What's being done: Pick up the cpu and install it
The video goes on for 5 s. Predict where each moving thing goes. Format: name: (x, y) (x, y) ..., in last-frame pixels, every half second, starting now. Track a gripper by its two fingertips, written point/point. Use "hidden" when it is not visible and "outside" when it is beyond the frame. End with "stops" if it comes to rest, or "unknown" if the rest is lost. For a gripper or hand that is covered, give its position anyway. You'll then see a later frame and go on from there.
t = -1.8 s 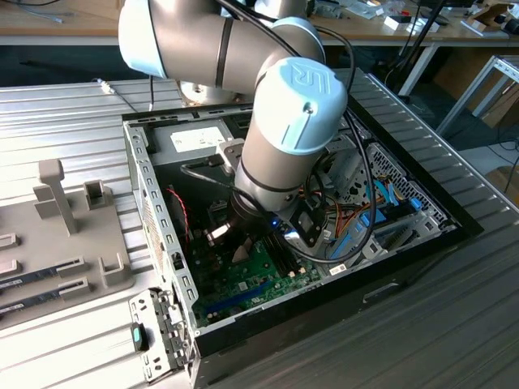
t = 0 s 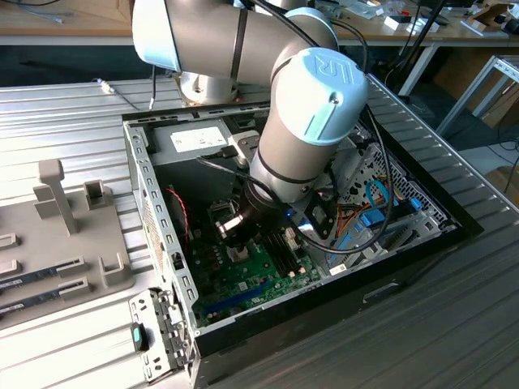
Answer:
gripper: (254, 240)/(239, 246) (255, 240)/(249, 242) (260, 237)/(260, 237) (268, 229)/(268, 230) (269, 229)/(269, 229) (264, 219)/(264, 220) (258, 208)/(258, 208) (256, 203)/(255, 203) (252, 201)/(252, 201) (249, 202)/(249, 203) (247, 203)/(247, 203)

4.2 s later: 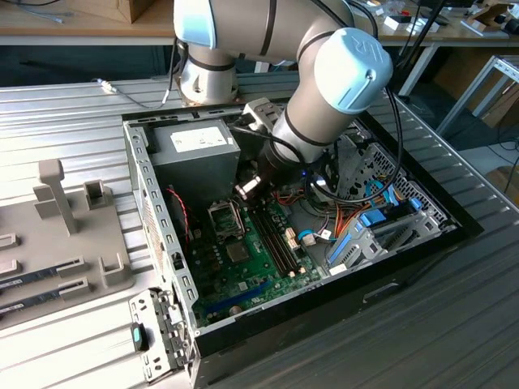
gripper: (251, 202)/(251, 202) (248, 203)/(248, 203) (246, 201)/(246, 202) (243, 198)/(243, 198) (238, 197)/(238, 197) (236, 199)/(236, 199) stops

